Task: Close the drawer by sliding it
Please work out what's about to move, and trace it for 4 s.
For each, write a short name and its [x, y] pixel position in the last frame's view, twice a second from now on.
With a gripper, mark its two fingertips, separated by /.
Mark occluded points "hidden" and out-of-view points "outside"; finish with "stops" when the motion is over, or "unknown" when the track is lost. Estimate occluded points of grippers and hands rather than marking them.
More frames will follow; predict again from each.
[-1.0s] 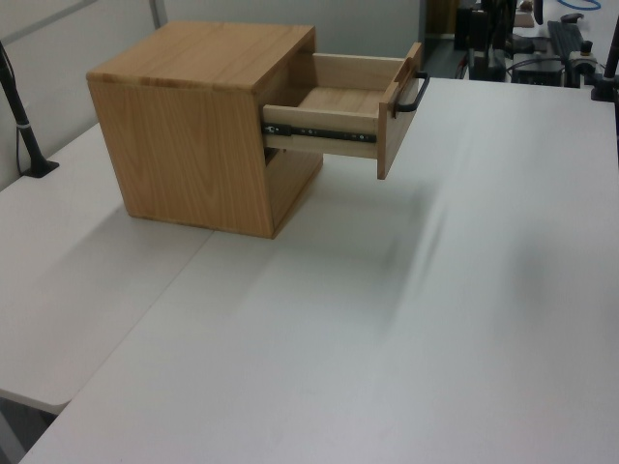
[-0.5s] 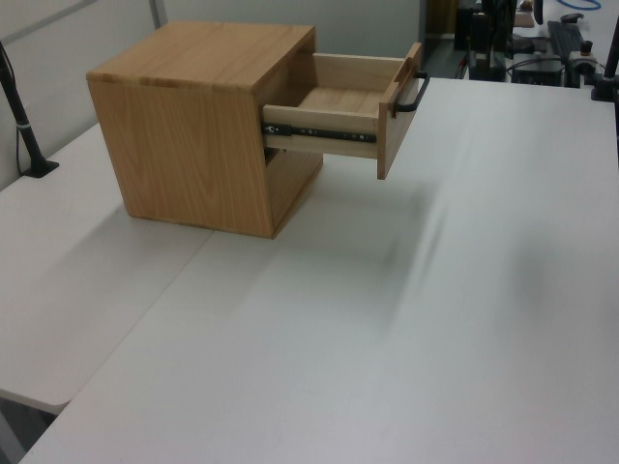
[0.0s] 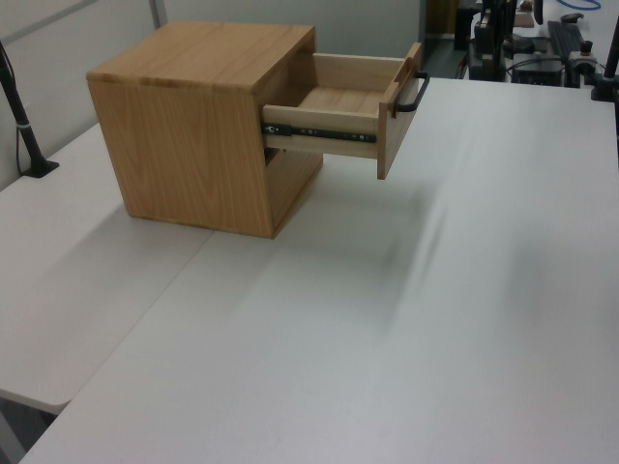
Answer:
wooden drawer with black handle: [348, 109] [348, 109] [341, 108] [309, 104] [278, 101] [255, 99] [246, 98] stops
gripper: [493, 65]/[489, 70] [475, 84]/[474, 86] [421, 109]/[420, 111] [381, 105]/[380, 107] [346, 97]/[344, 99] [322, 92]/[320, 94] [310, 76]/[308, 77] [366, 97]/[363, 100] [455, 74]/[443, 88]

